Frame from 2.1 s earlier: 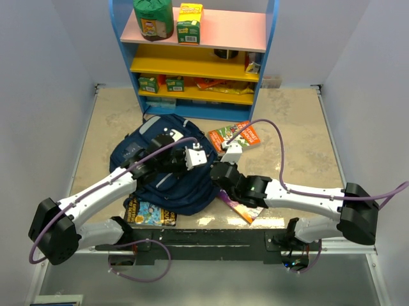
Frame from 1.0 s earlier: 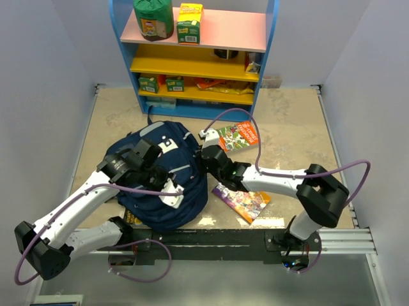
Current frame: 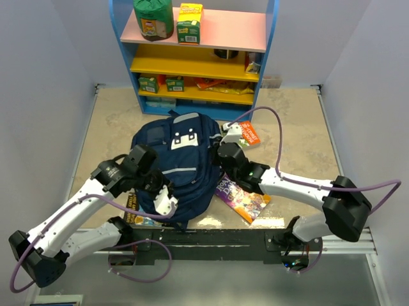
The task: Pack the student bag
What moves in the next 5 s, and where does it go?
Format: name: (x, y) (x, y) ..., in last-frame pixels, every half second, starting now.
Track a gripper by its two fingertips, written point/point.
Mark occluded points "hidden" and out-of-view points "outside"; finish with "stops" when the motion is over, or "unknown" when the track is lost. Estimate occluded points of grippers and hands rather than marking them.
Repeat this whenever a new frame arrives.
navy blue backpack: (176, 168) (171, 170) (167, 168) stops
black and blue Treehouse book: (149, 208) (141, 208) (137, 208) stops
robot's left gripper: (172, 188)/(172, 188) (159, 182)/(159, 182) (158, 157)/(158, 157) (157, 156)/(157, 156) (158, 154)/(158, 154) (157, 155)/(157, 155) stops
robot's right gripper: (213, 147)/(213, 147) (229, 150)/(245, 153) (215, 165)/(228, 159) (208, 173)/(217, 166) (206, 181)/(213, 174) (209, 176)/(210, 175) (204, 182)/(208, 178) (206, 175)/(206, 175) (205, 176)/(205, 176) (205, 179)/(211, 175) (200, 175)/(204, 173)

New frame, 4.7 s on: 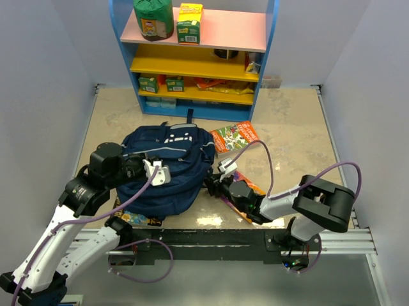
navy blue backpack: (166, 168) (164, 168) (163, 169) (164, 170) (165, 166) (165, 165) (167, 160) (168, 158) stops
robot's left gripper: (157, 156)/(157, 156) (156, 158)/(156, 158) (156, 157)/(156, 157) (157, 157)/(157, 157) (163, 154)/(163, 154) (161, 156)/(161, 156) (160, 150)/(160, 150) (171, 156)/(171, 156) (181, 147)/(181, 147) (184, 144)/(184, 144) (188, 144)/(188, 144)
robot's right gripper: (204, 179)/(210, 176) (202, 173)/(202, 173) (203, 175)/(204, 174) (197, 191)/(197, 190) (177, 205)/(177, 204) (154, 208)/(154, 207) (177, 192)/(178, 192) (194, 171)/(195, 171) (201, 176)/(201, 175) (184, 198)/(185, 198) (159, 201)/(160, 200)

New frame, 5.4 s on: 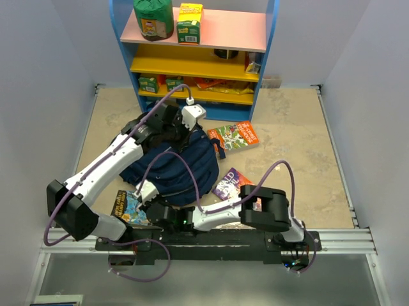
orange and green Treehouse book: (233, 137) (233, 137) (233, 137) (231, 135) (229, 133) (229, 131) (229, 131) (229, 130) (228, 130) (228, 131) (233, 138)
robot's left gripper: (189, 143)/(189, 143) (177, 130)/(177, 130) (174, 141)/(174, 141) (173, 142)/(173, 142) (173, 145)/(173, 145) (173, 146)/(173, 146) (173, 146)/(173, 146) (173, 147)/(173, 147) (172, 148)/(172, 148) (172, 149)/(172, 149) (171, 145)/(171, 145)
robot's right gripper: (143, 197)/(144, 196) (170, 173)/(186, 164) (227, 138)/(243, 146) (231, 139)/(243, 149) (225, 137)/(235, 146) (227, 129)/(236, 139) (229, 138)/(236, 146) (231, 140)/(234, 144) (229, 139)/(234, 144) (234, 140)/(234, 140) (247, 111)/(247, 111)

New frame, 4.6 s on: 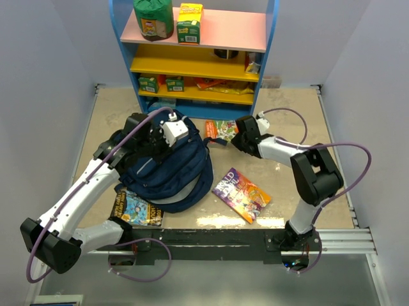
orange and green Treehouse book: (229, 132) (234, 139) (235, 142) (232, 141) (231, 140) (234, 133) (239, 123) (223, 145) (202, 171) hidden hidden
robot's left gripper: (172, 149)/(172, 149) (171, 145)/(171, 145) (172, 145)/(172, 145) (171, 145)/(171, 145) (170, 145)/(170, 145) (169, 146)/(169, 146) (169, 144)/(169, 144) (164, 128)/(164, 128) (166, 129)/(166, 129) (171, 128)/(171, 128) (170, 132)/(170, 132)
robot's right gripper: (236, 140)/(236, 140) (247, 111)/(247, 111) (238, 135)/(254, 146) (235, 137)/(249, 149) (243, 143)/(247, 147) (248, 141)/(248, 141) (258, 118)/(258, 119) (249, 150)/(249, 150) (218, 167)/(218, 167) (199, 161)/(199, 161) (183, 150)/(184, 150)

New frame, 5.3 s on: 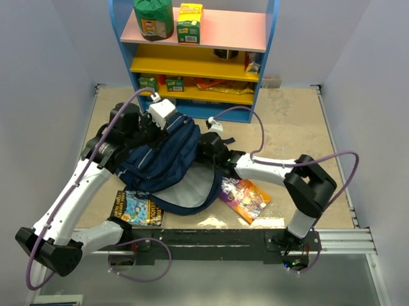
purple and orange Roald Dahl book: (242, 195) (242, 195) (242, 195) (239, 196) (232, 197) (213, 198) (214, 202) (201, 202) (214, 198) (228, 189) (230, 195)
robot's left gripper: (168, 132)/(168, 132) (165, 132)/(165, 132) (165, 136)/(165, 136) (164, 138)/(164, 138) (163, 138)/(163, 138) (163, 139)/(163, 139) (163, 139)/(163, 139) (162, 139)/(162, 139) (162, 140)/(162, 140) stops
robot's right gripper: (178, 149)/(196, 153) (225, 145)/(246, 152) (237, 175)/(259, 180) (237, 182)/(258, 184) (233, 183)/(240, 184) (229, 195)/(229, 195) (224, 198)/(236, 202) (216, 202)/(217, 202) (228, 195)/(228, 195) (238, 176)/(238, 176) (220, 171)/(221, 171)

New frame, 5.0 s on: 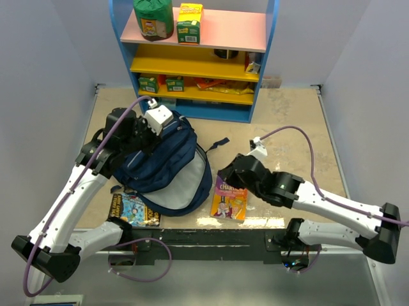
navy blue backpack: (162, 163) (162, 163) (162, 163) (162, 163) (161, 163) (157, 160) (153, 159) (154, 159) stops
purple and orange Roald Dahl book: (230, 195) (230, 195) (226, 192) (219, 188) (213, 186) (207, 182) (194, 178) (194, 177) (196, 176) (197, 176) (193, 177)
black and blue Treehouse book: (135, 210) (135, 210) (135, 210) (135, 210) (135, 210) (132, 209) (126, 208) stops
robot's left gripper: (160, 137)/(160, 137) (160, 138)/(160, 138) (160, 138)/(160, 138) (162, 140)/(162, 140) (169, 148)/(169, 148) (169, 153)/(169, 153) (166, 155)/(166, 155) (161, 144)/(161, 144) (159, 140)/(159, 140) (157, 143)/(157, 143) (157, 144)/(157, 144)
robot's right gripper: (219, 172)/(221, 173) (233, 194)/(253, 203) (226, 195)/(243, 201) (217, 187)/(234, 193) (216, 186)/(226, 191) (210, 181)/(215, 184) (207, 183)/(207, 183) (218, 179)/(218, 179) (203, 159)/(219, 163) (205, 158)/(214, 161) (205, 158)/(205, 158)

